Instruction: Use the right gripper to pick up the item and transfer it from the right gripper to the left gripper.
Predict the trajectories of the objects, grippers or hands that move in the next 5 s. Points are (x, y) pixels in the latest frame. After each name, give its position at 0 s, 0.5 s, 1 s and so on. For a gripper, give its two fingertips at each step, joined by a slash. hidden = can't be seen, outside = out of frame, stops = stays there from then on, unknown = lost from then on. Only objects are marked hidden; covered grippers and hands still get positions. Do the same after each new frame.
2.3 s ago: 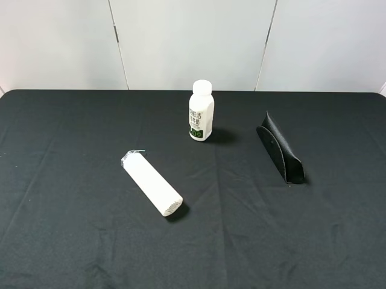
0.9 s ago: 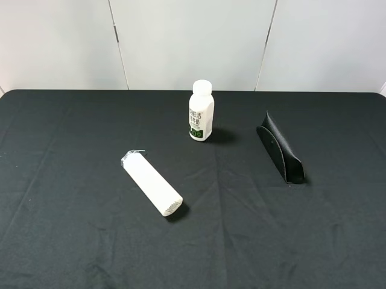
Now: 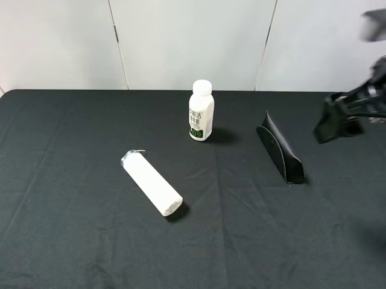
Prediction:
black leather glasses case: (281, 151) (281, 151) (281, 151) (282, 150) (287, 143) (300, 127) (306, 115) (269, 125) (242, 138) (230, 143) (214, 144)
right gripper: (318, 141)/(373, 121) (289, 149)/(333, 134) (273, 169)/(310, 156) (277, 178)/(300, 169) (290, 173)/(302, 167) (305, 163)/(318, 156) (314, 157)/(328, 148) (293, 170)/(307, 157) (278, 182)/(290, 166) (272, 186)/(283, 169) (262, 188)/(272, 169)

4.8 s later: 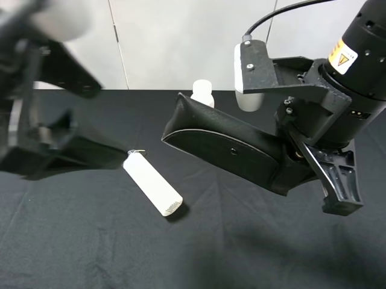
black leather glasses case: (224, 144) (199, 143) (191, 134) (186, 124) (182, 115) (179, 111) (178, 108) (177, 108) (178, 105) (179, 103) (179, 102)
left gripper: (125, 158)/(98, 92) (162, 167)/(142, 103) (168, 160)/(153, 111) (166, 150)/(156, 118) (166, 141)/(159, 120) (168, 136)/(160, 116) (168, 132)/(160, 113) (168, 132)/(161, 112) (170, 129)/(162, 110) (172, 127)/(164, 108) (172, 126)/(164, 107)
right gripper: (270, 187)/(280, 169) (249, 190)/(259, 170) (237, 189)/(242, 146) (227, 188)/(226, 115) (216, 186)/(215, 95) (225, 169)/(233, 87) (277, 135)/(297, 71) (324, 140)/(356, 81) (346, 183)/(370, 129) (368, 226)/(383, 177) outside

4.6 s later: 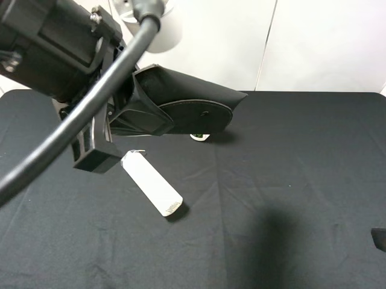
black leather glasses case: (179, 102) (179, 102) (179, 102) (159, 77) (114, 22) (57, 18) (69, 66) (88, 90) (99, 100) (112, 115) (124, 134)
left gripper: (172, 126)/(164, 107) (172, 126)/(164, 107) (172, 126)/(164, 107) (150, 97)/(145, 81) (101, 31)/(102, 23) (49, 24)/(47, 14) (74, 75)/(63, 65) (96, 99)/(84, 91) (108, 108)/(96, 99) (119, 117)/(103, 105) (121, 121)/(92, 101)

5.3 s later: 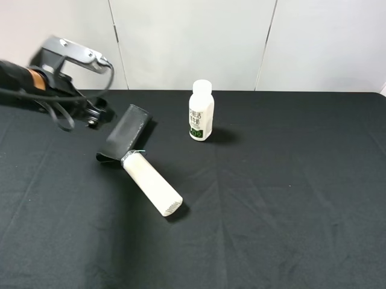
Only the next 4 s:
left gripper: (113, 116)/(84, 96) (50, 99)/(36, 68) (23, 107)/(0, 73) outside outside outside outside outside outside

